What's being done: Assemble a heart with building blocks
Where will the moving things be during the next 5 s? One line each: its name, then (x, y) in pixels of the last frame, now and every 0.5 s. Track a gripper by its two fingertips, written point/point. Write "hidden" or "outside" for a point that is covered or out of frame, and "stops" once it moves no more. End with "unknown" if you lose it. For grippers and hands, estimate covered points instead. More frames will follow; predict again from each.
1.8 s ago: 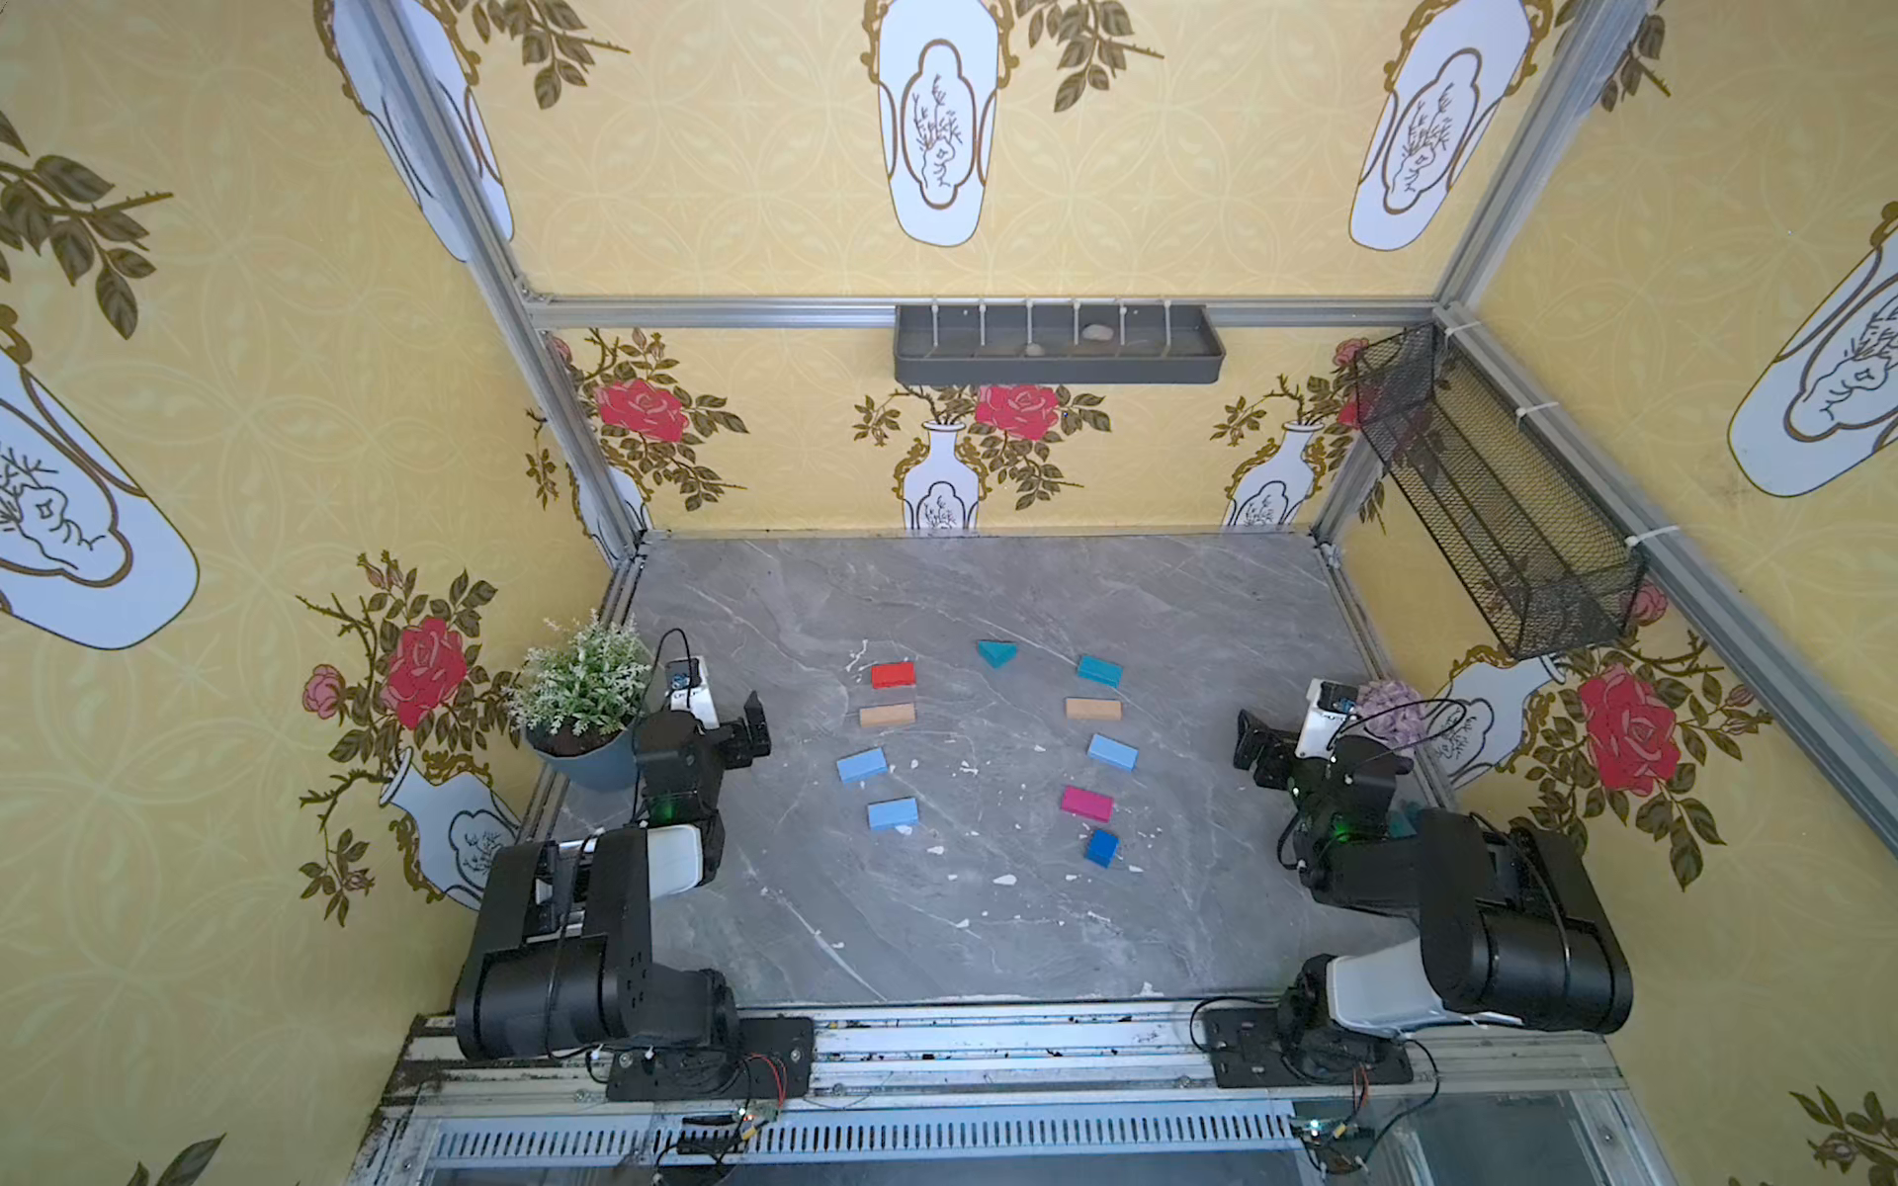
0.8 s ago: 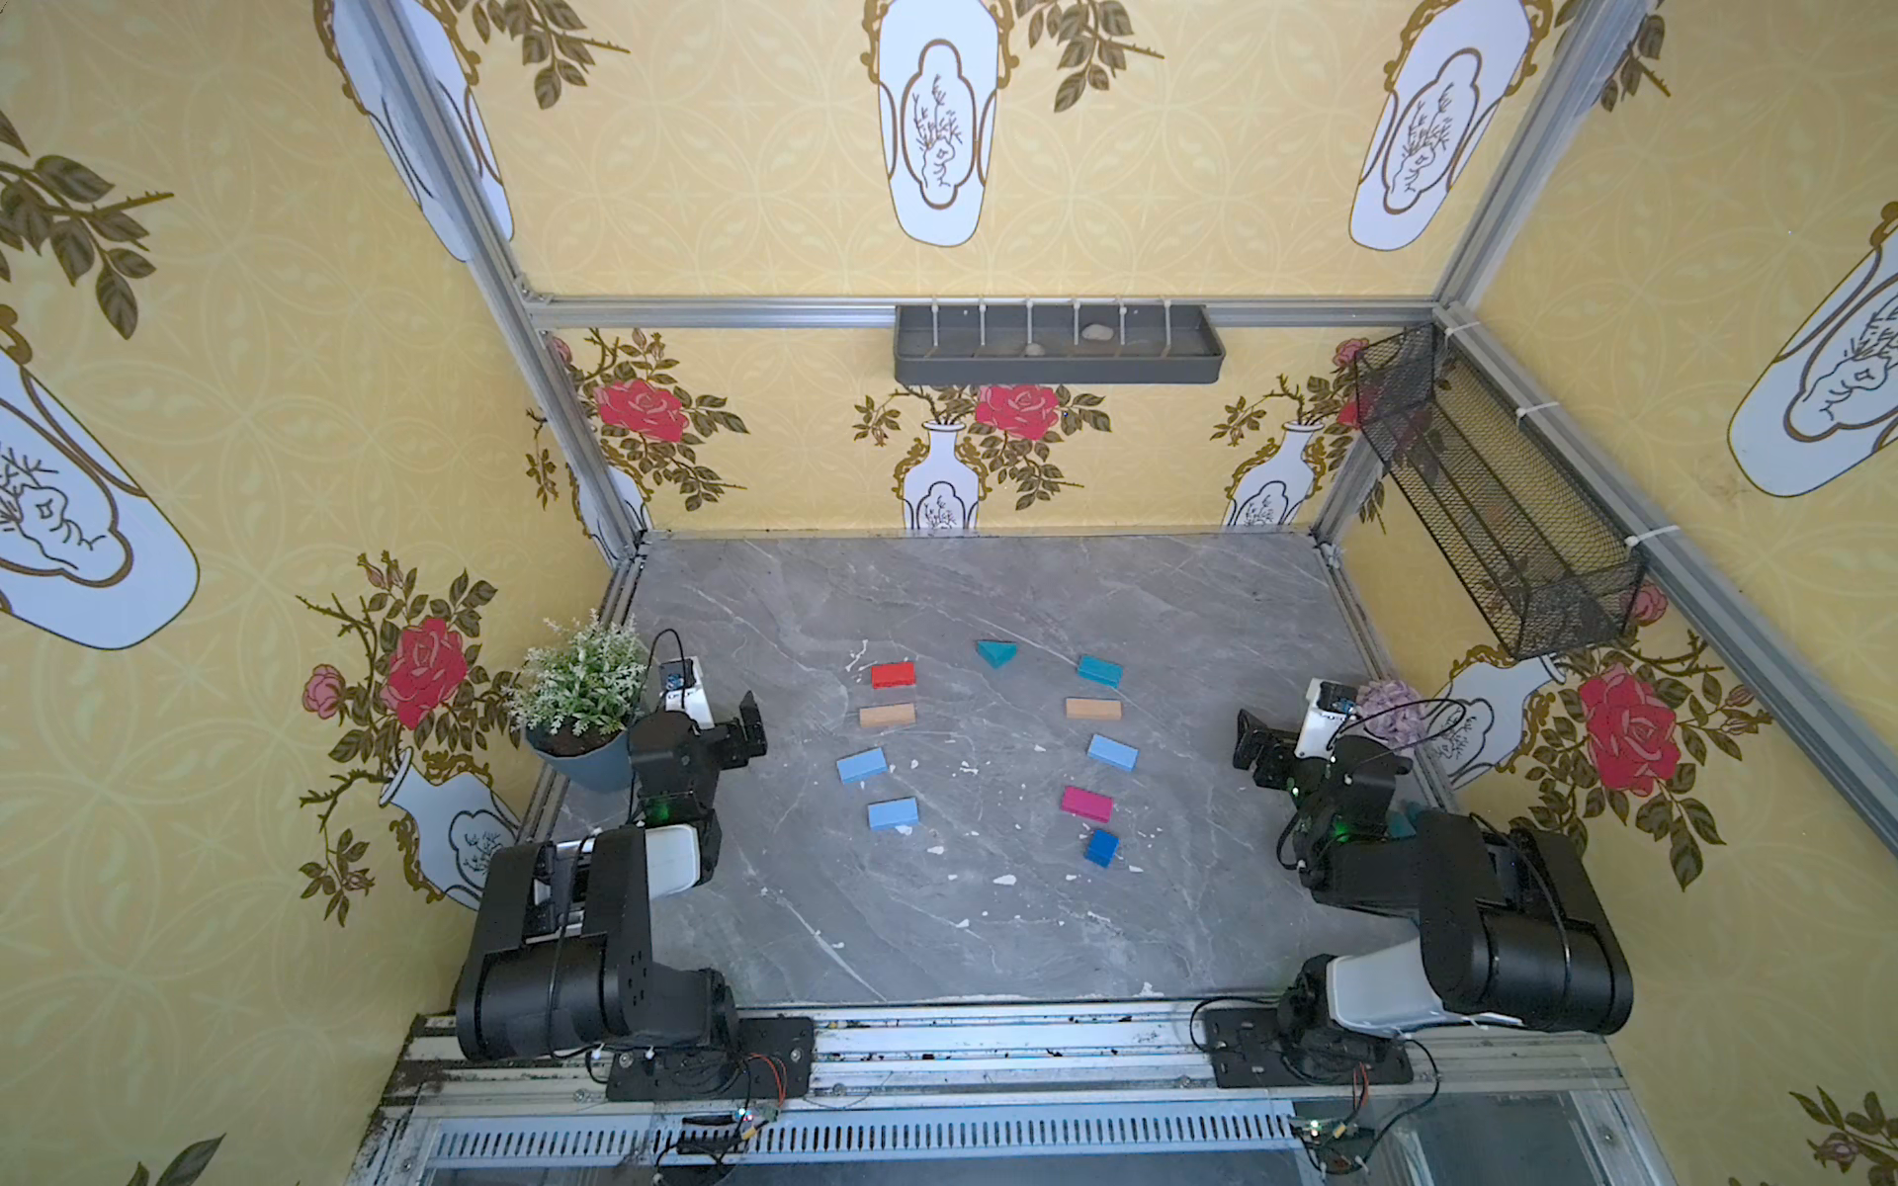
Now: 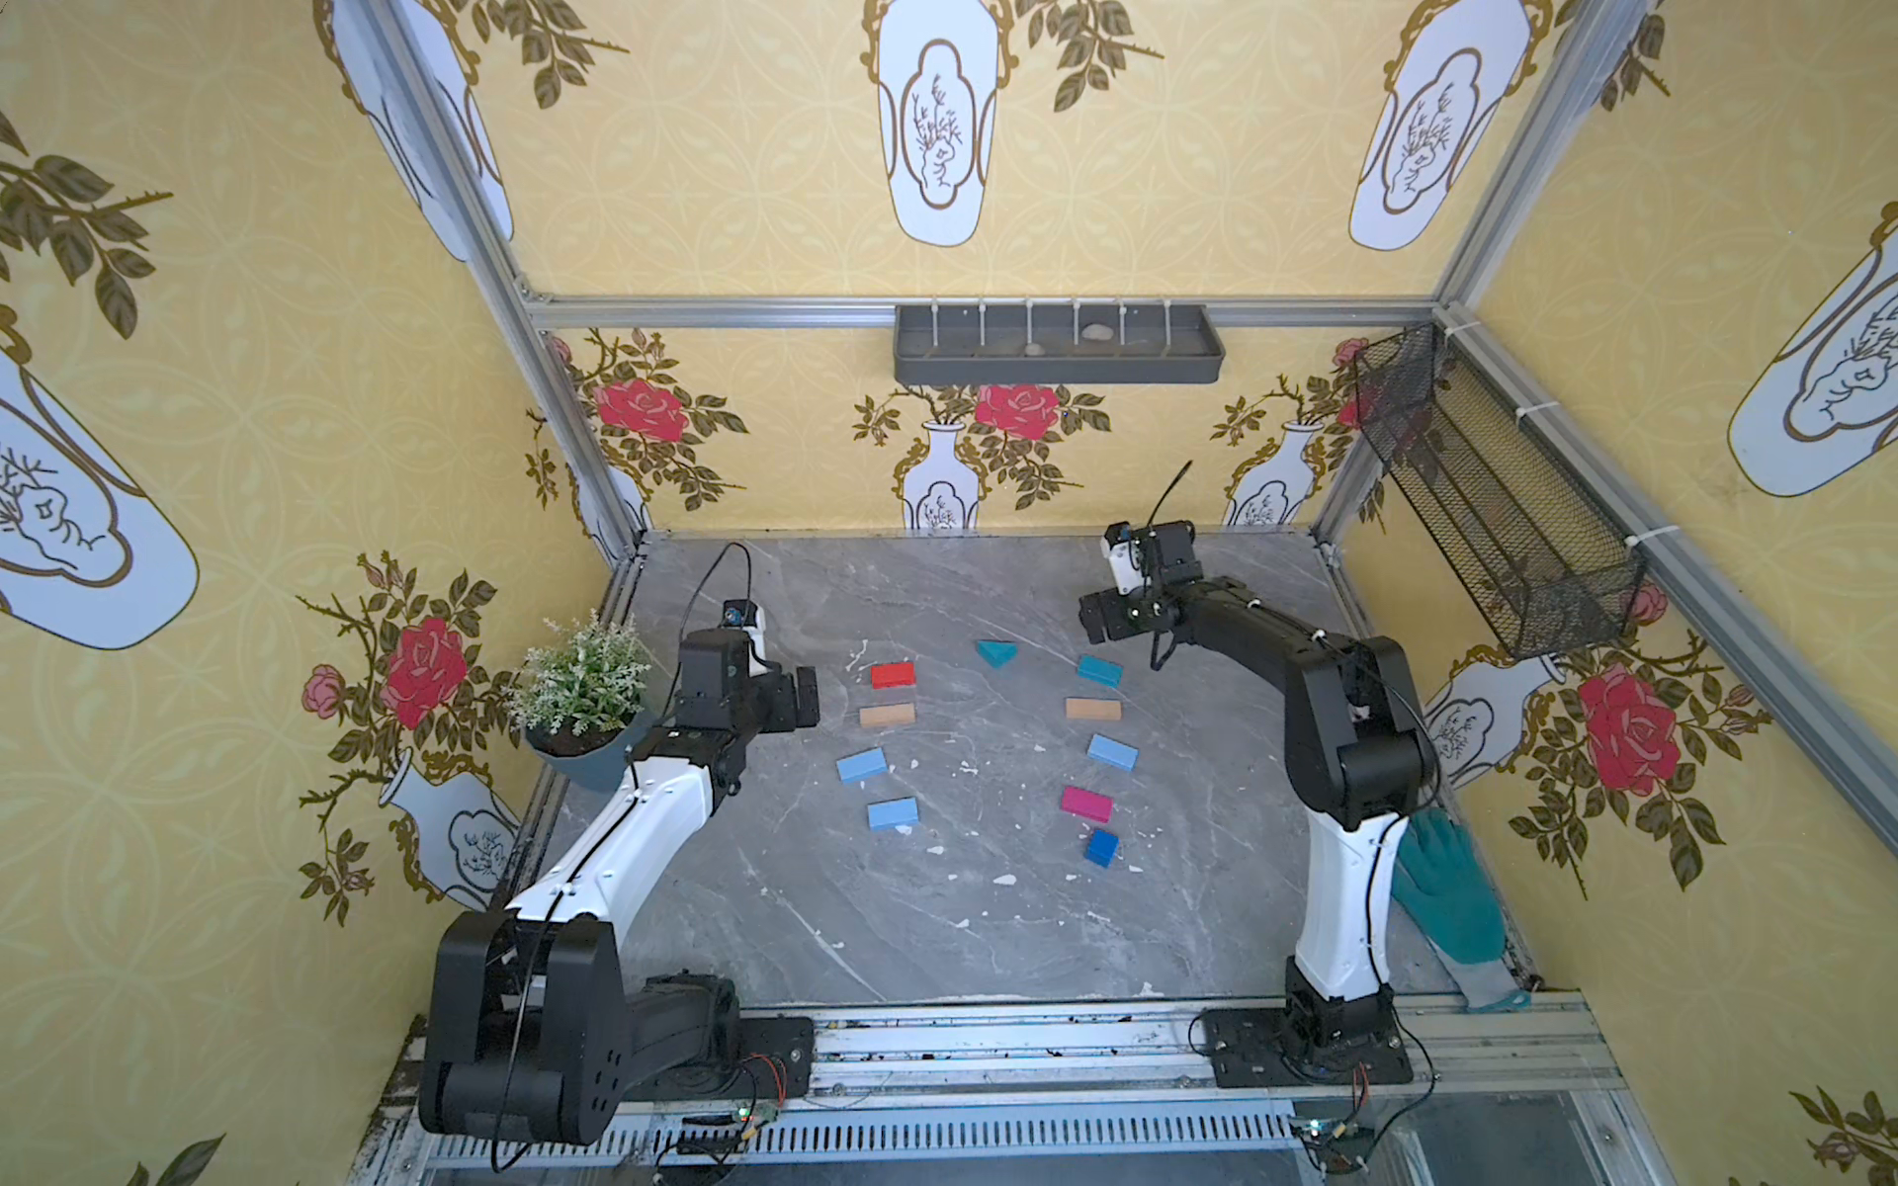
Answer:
robot's right gripper: (1084, 612)/(1140, 594) (1034, 636)/(1083, 609) (1003, 642)/(1046, 610) (984, 654)/(1023, 620) (967, 645)/(1003, 612) (981, 648)/(999, 631) (979, 673)/(1007, 648) (974, 644)/(1003, 620) (986, 641)/(996, 633) (977, 661)/(984, 649) (971, 697)/(974, 683)

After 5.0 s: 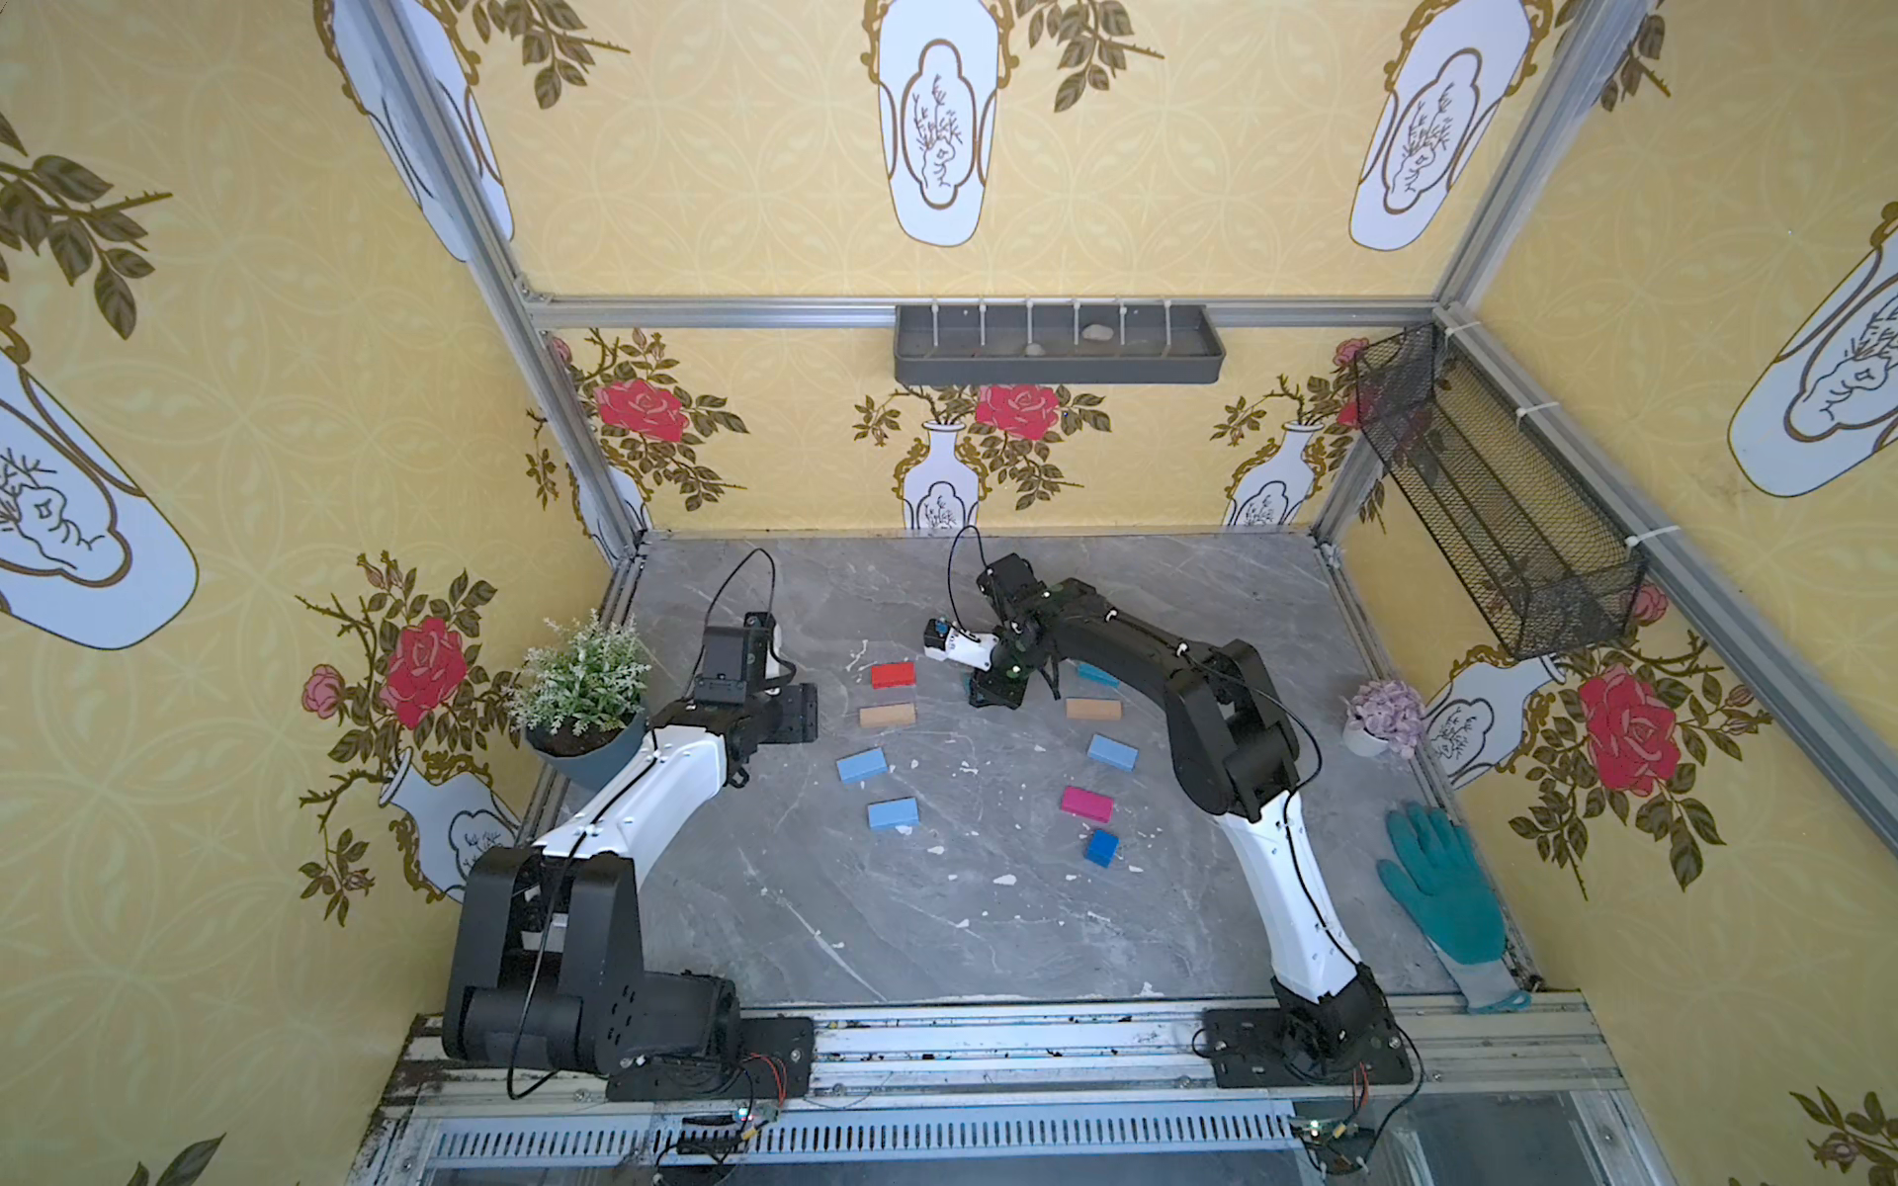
robot's right gripper: (971, 697)/(974, 683) (968, 706)/(974, 681) (972, 696)/(975, 677) (974, 693)/(976, 677) (959, 699)/(975, 652) (950, 683)/(968, 653) (956, 681)/(964, 664) (968, 707)/(971, 686) (954, 697)/(954, 676) (963, 714)/(961, 665) (943, 670)/(976, 626)

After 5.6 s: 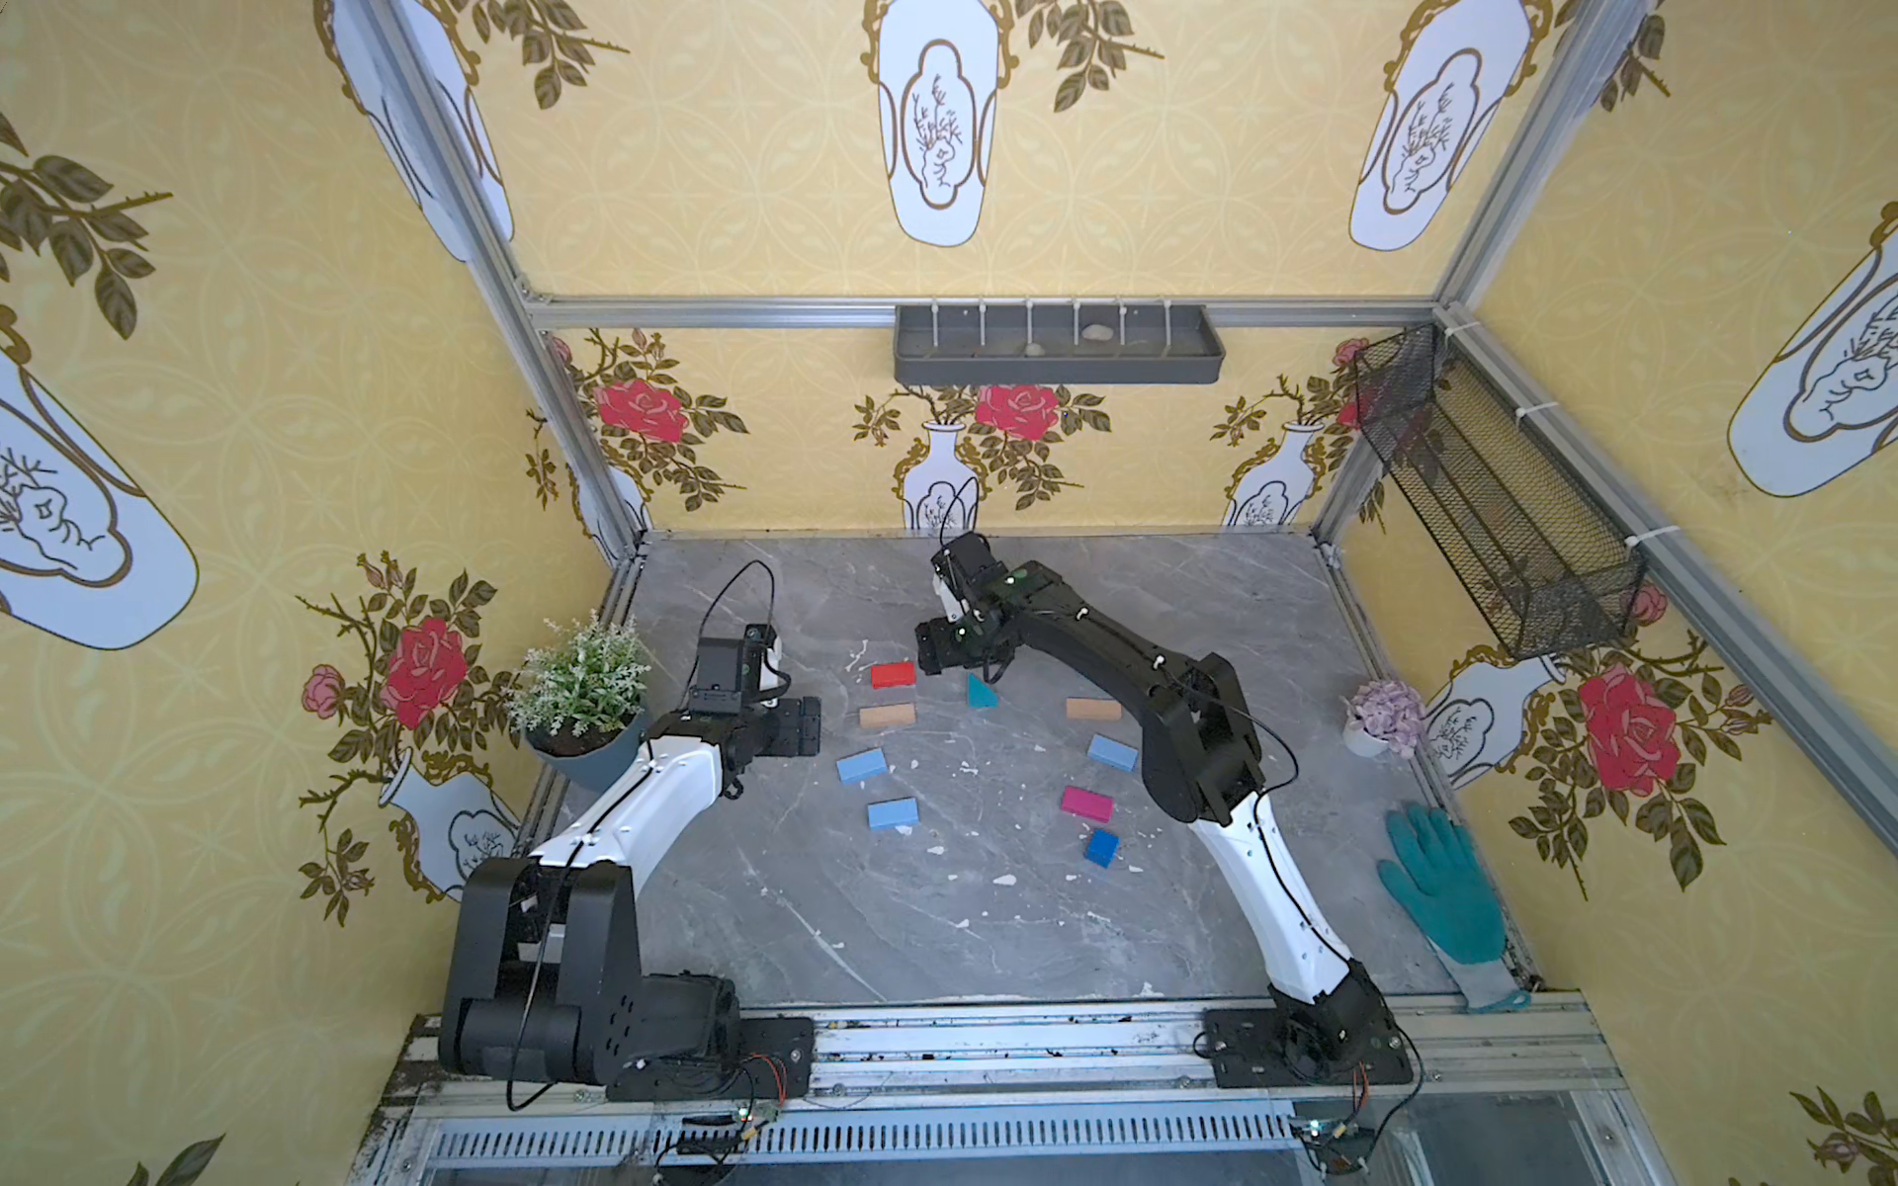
robot's left gripper: (745, 717)/(814, 719) (746, 717)/(815, 719) (747, 714)/(816, 716) (746, 715)/(815, 717) (746, 720)/(814, 722) (744, 721)/(812, 723) (743, 722)/(811, 723) (744, 723)/(813, 724) (744, 711)/(813, 712) (801, 662)/(863, 660) (826, 667)/(884, 653)
robot's right gripper: (922, 653)/(970, 644) (941, 705)/(983, 689) (958, 690)/(970, 685) (977, 694)/(986, 684) (978, 683)/(981, 670) (977, 681)/(978, 668) (986, 690)/(987, 677) (988, 704)/(990, 669) (978, 665)/(994, 604) (1055, 631)/(1117, 640) (1077, 640)/(1134, 667)

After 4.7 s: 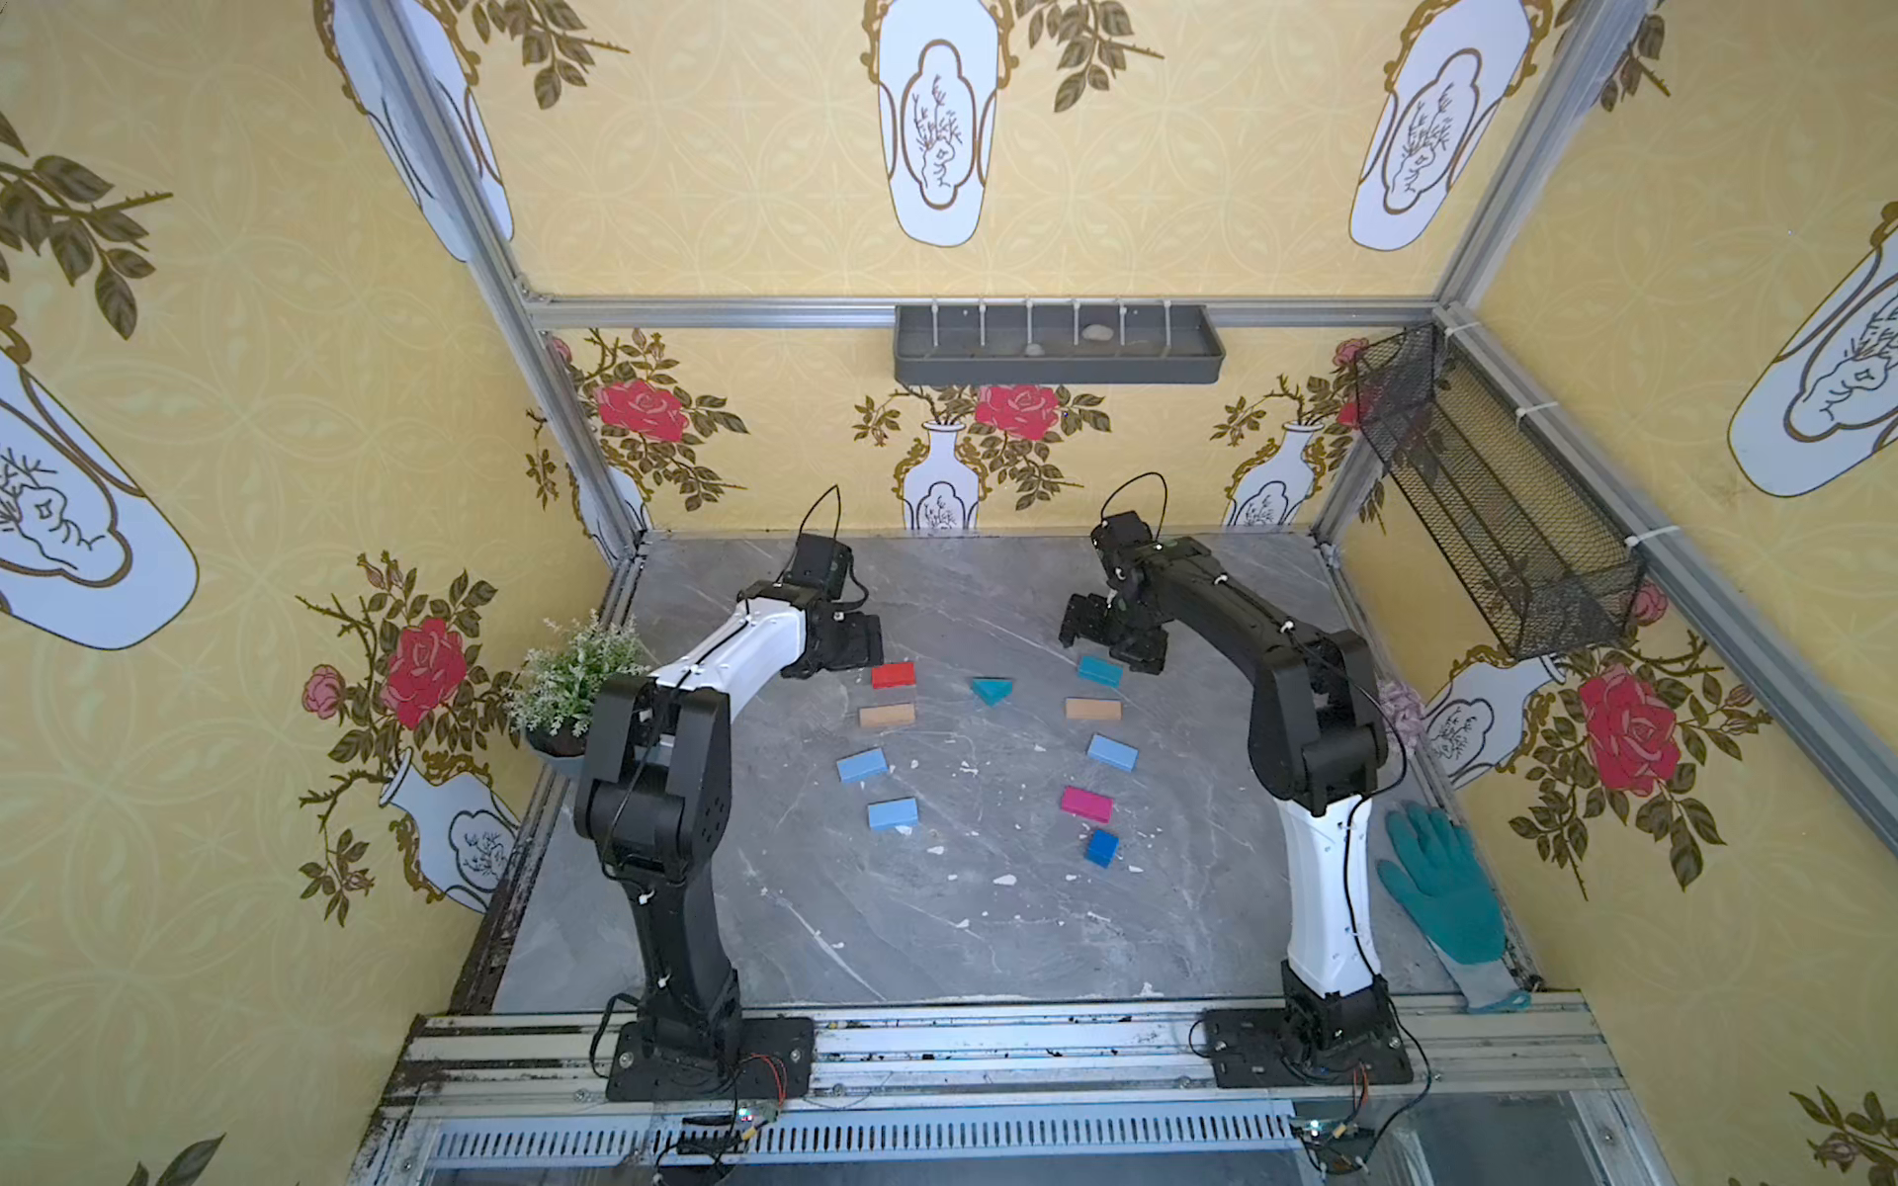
teal rectangular block: (1097, 670) (1097, 670) (1097, 670) (1097, 670) (1097, 670) (1097, 670) (1152, 636) (1279, 557) (1260, 566) hidden hidden
robot's left gripper: (813, 659)/(873, 651) (831, 673)/(887, 658) (835, 672)/(888, 658) (845, 676)/(897, 664) (858, 678)/(911, 668) (868, 678)/(920, 669) (875, 683)/(910, 677) (871, 687)/(909, 682) (873, 682)/(911, 677) (901, 681)/(940, 682) (918, 699)/(954, 713)
robot's right gripper: (1066, 638)/(1126, 659) (1076, 641)/(1132, 669) (1068, 646)/(1125, 673) (1069, 657)/(1120, 680) (1068, 662)/(1119, 685) (1069, 664)/(1118, 686) (1079, 670)/(1110, 685) (1081, 679)/(1109, 688) (1076, 643)/(1132, 664) (1140, 629)/(1197, 656) (1178, 625)/(1239, 653)

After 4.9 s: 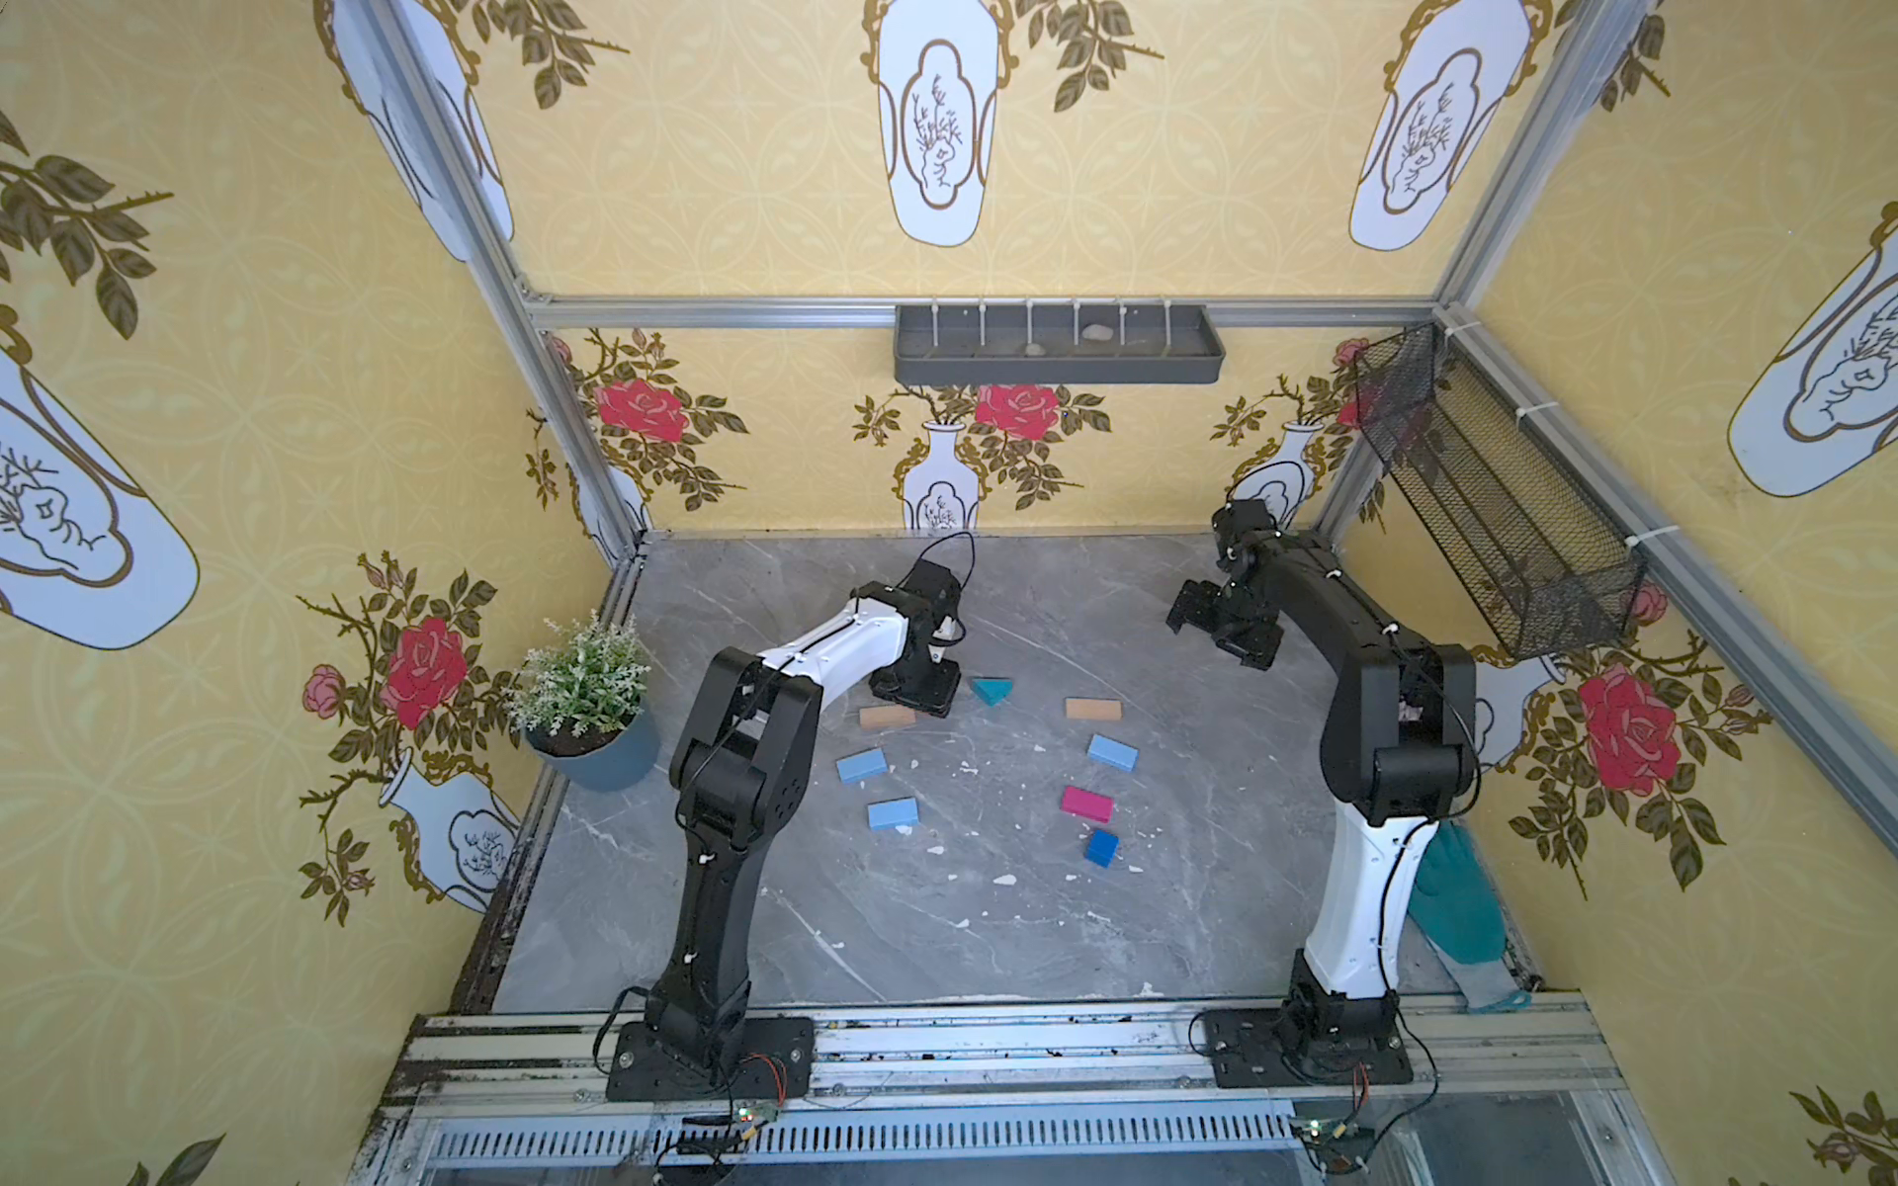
robot's left gripper: (909, 699)/(945, 710) (928, 698)/(962, 715) (942, 692)/(974, 712) (945, 694)/(976, 715) (949, 694)/(980, 715) (939, 684)/(990, 721) (909, 618)/(971, 648) (881, 641)/(947, 667) (869, 636)/(936, 660) (869, 652)/(936, 675) (863, 652)/(929, 673)
robot's right gripper: (1177, 626)/(1238, 654) (1187, 627)/(1250, 654) (1189, 630)/(1252, 658) (1187, 631)/(1250, 659) (1186, 634)/(1248, 663) (1184, 635)/(1245, 665) (1225, 574)/(1285, 603) (1255, 535)/(1314, 561) (1194, 537)/(1256, 549) (1250, 552)/(1307, 574) (1247, 550)/(1301, 574)

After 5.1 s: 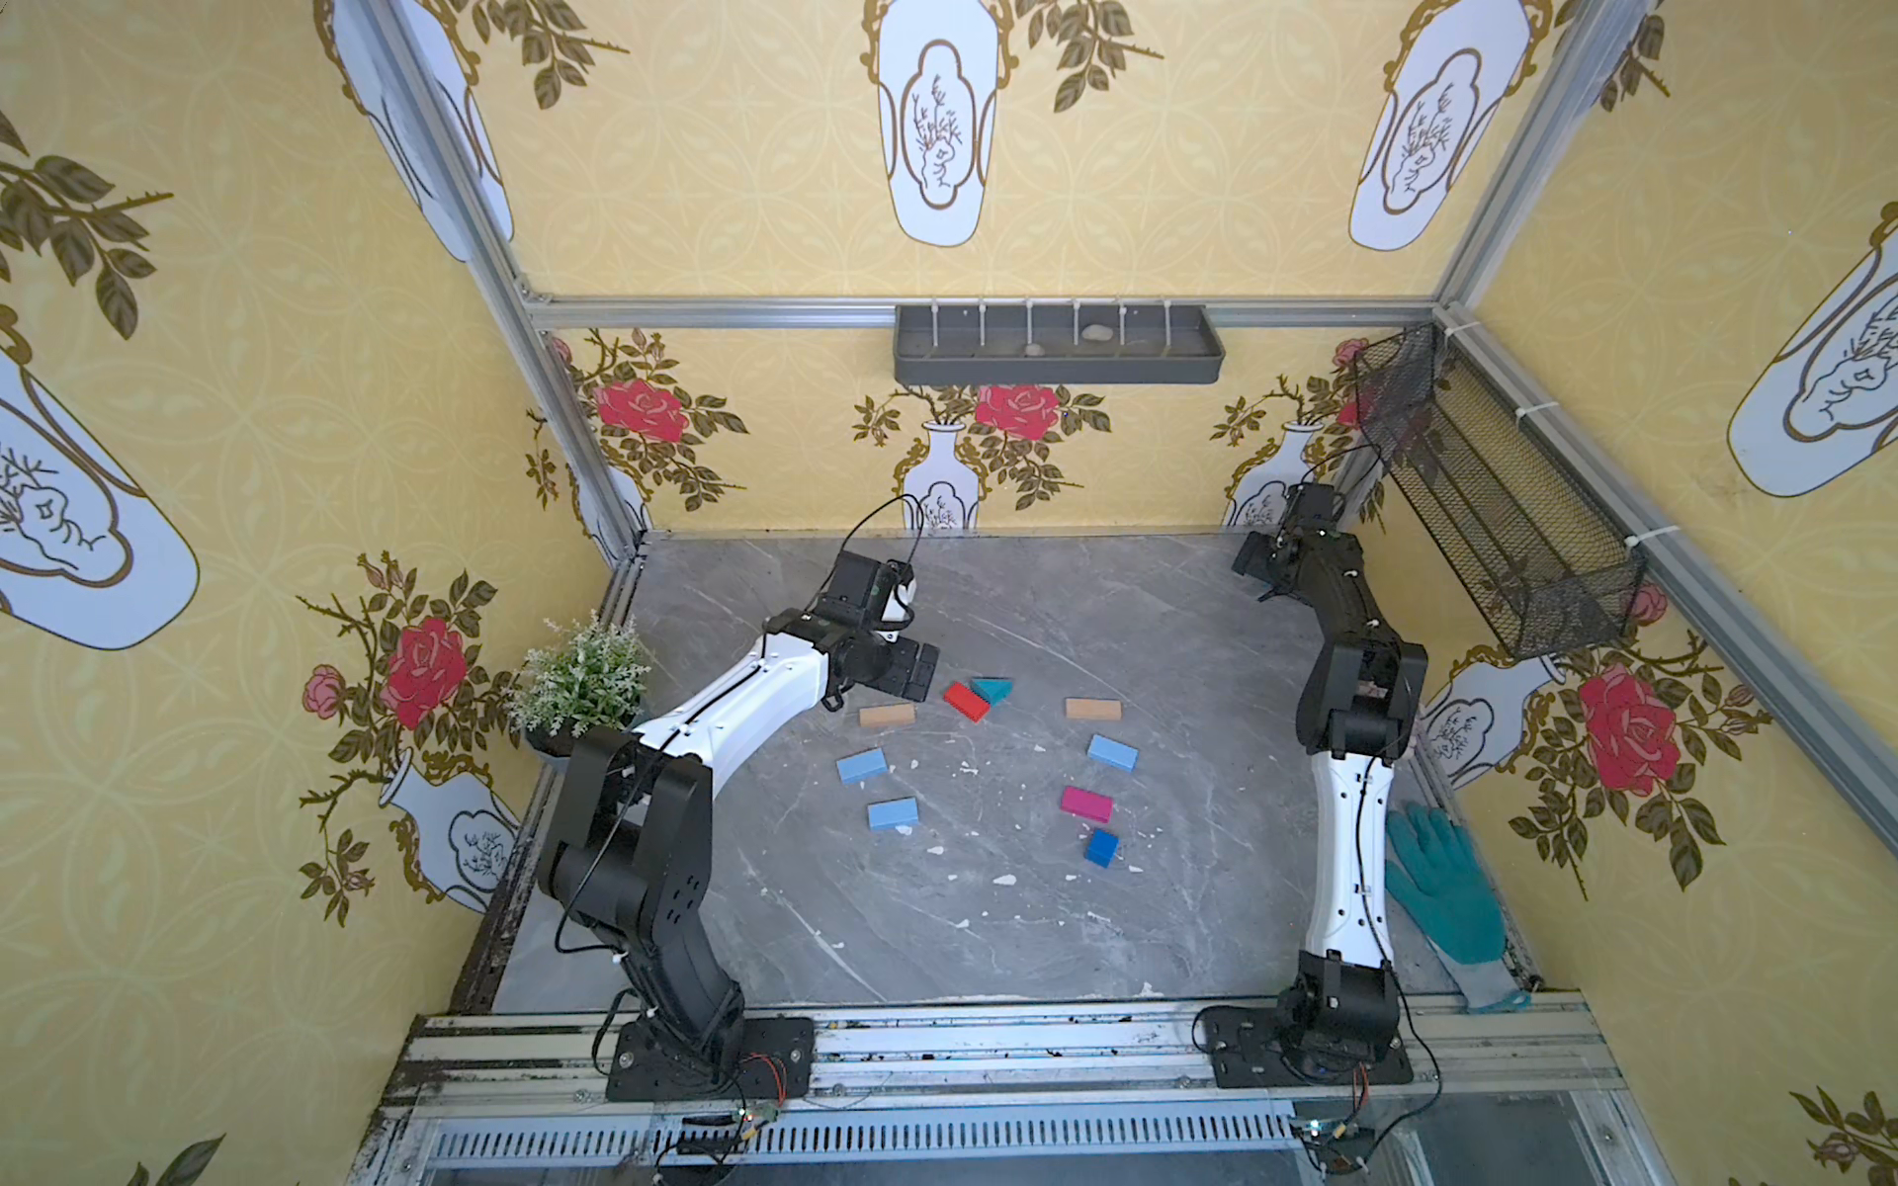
robot's left gripper: (863, 651)/(929, 671) (855, 649)/(921, 668) (844, 656)/(910, 674) (844, 660)/(911, 676) (850, 650)/(916, 665) (841, 644)/(908, 659) (837, 652)/(904, 666) (828, 660)/(896, 675) stops
robot's right gripper: (1248, 551)/(1298, 572) (1251, 568)/(1269, 575) (1213, 585)/(1266, 598) (1241, 547)/(1299, 563) (1275, 554)/(1285, 557) (1177, 579)/(1191, 581) (1062, 647)/(1075, 637) (1051, 624)/(1098, 596) (1042, 667)/(1085, 696) (1043, 641)/(1081, 675) (1049, 646)/(1088, 677)

